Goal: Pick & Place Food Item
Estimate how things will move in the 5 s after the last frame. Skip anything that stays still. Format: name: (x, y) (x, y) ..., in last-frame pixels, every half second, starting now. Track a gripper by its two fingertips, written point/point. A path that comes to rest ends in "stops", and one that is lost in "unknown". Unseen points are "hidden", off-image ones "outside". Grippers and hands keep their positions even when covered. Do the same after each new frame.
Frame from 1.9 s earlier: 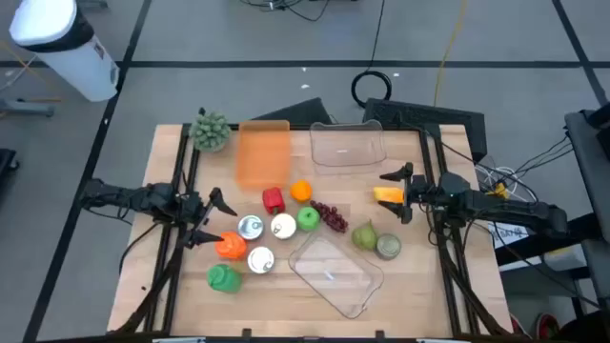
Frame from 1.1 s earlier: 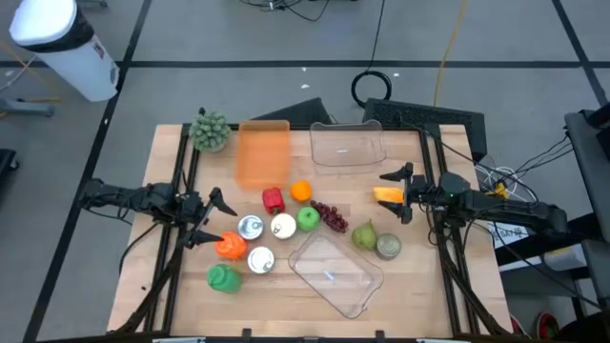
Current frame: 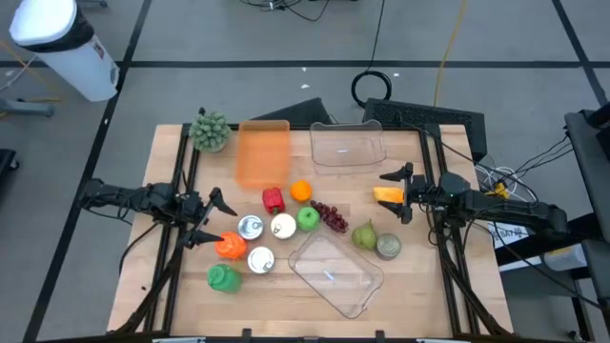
robot's right gripper: (376, 204)/(378, 182) (376, 204)/(378, 182) (376, 204)/(378, 182) (376, 204)/(378, 182) (390, 188)/(384, 173) (396, 174)/(391, 160) (378, 177)/(382, 171) (373, 191)/(379, 177) (385, 198)/(398, 181) (381, 203)/(394, 186) (381, 203)/(394, 187)

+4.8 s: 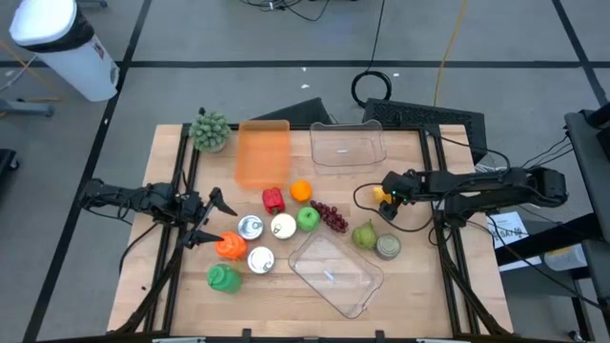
yellow corn cob: (386, 196) (386, 196) (386, 195) (372, 192) (362, 190) (357, 183) (350, 177) (339, 179) (328, 180) (319, 182) (317, 184)
robot's left gripper: (238, 216)/(224, 241) (238, 216)/(224, 241) (238, 216)/(224, 241) (238, 216)/(224, 241) (238, 213)/(225, 238) (235, 180)/(235, 203) (224, 160)/(234, 177) (224, 158)/(234, 174) (241, 156)/(253, 175) (281, 159)/(290, 183) (316, 167)/(323, 193)
robot's right gripper: (381, 203)/(395, 187) (381, 203)/(394, 187) (385, 204)/(396, 192) (368, 203)/(375, 193) (355, 199)/(357, 186) (349, 192)/(351, 179) (340, 187)/(343, 174) (336, 186)/(338, 174) (321, 190)/(323, 177) (310, 192)/(310, 178) (310, 194)/(310, 180)

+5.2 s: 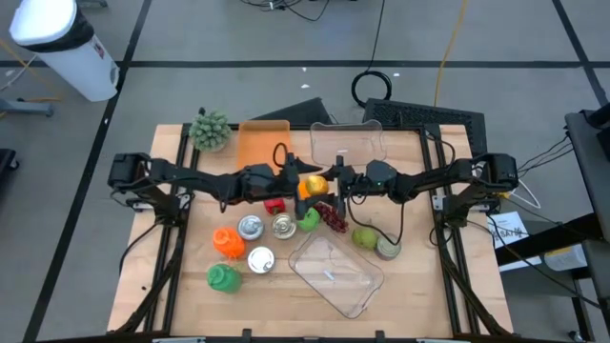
yellow corn cob: (316, 185) (294, 167) (273, 152) (261, 150) (254, 147) (263, 145) stops
green pear: (365, 236) (365, 236) (365, 236) (365, 236) (365, 236) (365, 236) (361, 234) (352, 225) (349, 214) (337, 201) (326, 187)
robot's left gripper: (323, 168)/(329, 194) (323, 175)/(326, 189) (271, 139)/(281, 148) (255, 144)/(267, 148) (258, 141)/(274, 148) (257, 136)/(273, 143) (260, 138)/(276, 146) (262, 139)/(277, 148) (266, 143)/(279, 152) (299, 166)/(305, 178) (309, 172)/(313, 185)
robot's right gripper: (310, 195)/(310, 180) (310, 197)/(310, 180) (324, 191)/(327, 172) (324, 190)/(328, 171) (342, 206)/(345, 188) (364, 239)/(367, 221) (364, 244)/(367, 225) (354, 239)/(356, 222) (352, 227)/(355, 210) (335, 201)/(340, 183) (323, 186)/(329, 170)

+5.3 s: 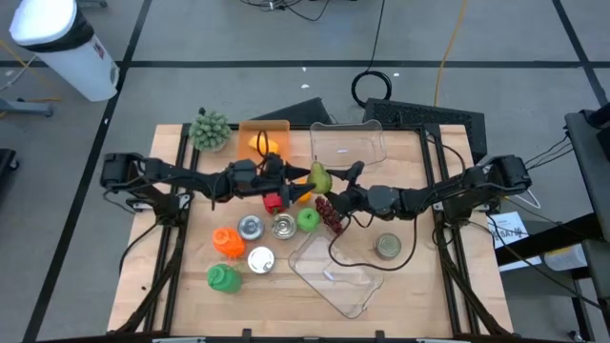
green pear: (319, 179) (317, 183) (296, 163) (264, 153) (251, 163) (260, 171) (269, 172) (273, 171) stops
robot's left gripper: (312, 172)/(316, 186) (326, 175)/(328, 188) (311, 151)/(313, 165) (261, 140)/(274, 148) (244, 142)/(261, 149) (247, 143)/(264, 151) stops
robot's right gripper: (319, 188)/(325, 171) (318, 191)/(323, 174) (319, 193)/(326, 173) (325, 193)/(330, 173) (325, 192)/(330, 173) (331, 203)/(335, 185) (334, 216)/(339, 201) (329, 223)/(333, 208) (335, 216)/(340, 202) (338, 213)/(343, 198) (335, 221)/(340, 207)

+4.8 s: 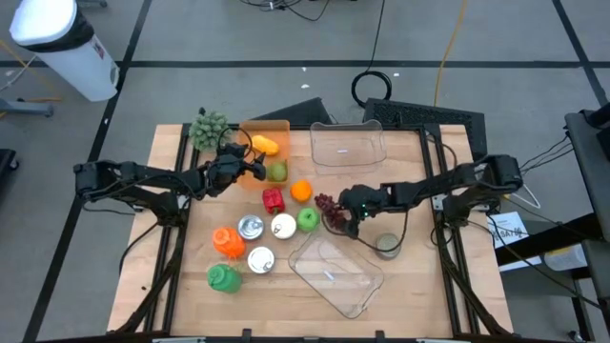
bunch of purple grapes: (333, 211) (335, 200) (332, 197) (328, 191) (321, 185) (316, 187) (312, 190) (311, 191) (303, 174) (280, 161) (269, 159)
robot's left gripper: (250, 145)/(266, 153) (250, 145)/(266, 152) (255, 148)/(270, 156) (274, 148)/(284, 159) (296, 164)/(301, 183) (307, 178)/(312, 198) (313, 179)/(318, 200) (315, 185)/(317, 194) (304, 167)/(306, 172) (279, 158)/(281, 160) (261, 160)/(263, 161)
robot's right gripper: (333, 224)/(337, 210) (341, 210)/(347, 198) (341, 205)/(343, 200) (335, 191)/(335, 189) (330, 186)/(330, 184) (326, 190)/(327, 188) (319, 193)/(319, 191) (319, 194)/(320, 192) (330, 201)/(332, 188) (335, 201)/(337, 186) (335, 201)/(336, 186)

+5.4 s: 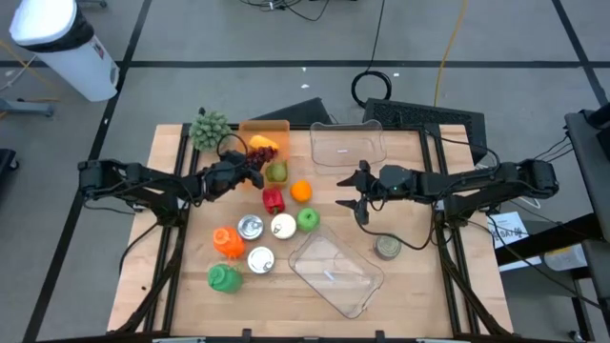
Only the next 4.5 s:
robot's left gripper: (256, 155)/(266, 160) (253, 149)/(268, 158) (255, 148)/(267, 160) (257, 151)/(268, 164) (257, 151)/(268, 164) (262, 160)/(270, 168) (284, 181)/(286, 190) (307, 190)/(311, 202) stops
robot's right gripper: (335, 201)/(336, 186) (327, 200)/(328, 184) (301, 199)/(306, 176) (299, 199)/(303, 178) (299, 199)/(303, 181) (308, 203)/(310, 183) (303, 207)/(305, 185) (303, 209)/(304, 187) (302, 201)/(306, 179) (302, 196)/(308, 174)

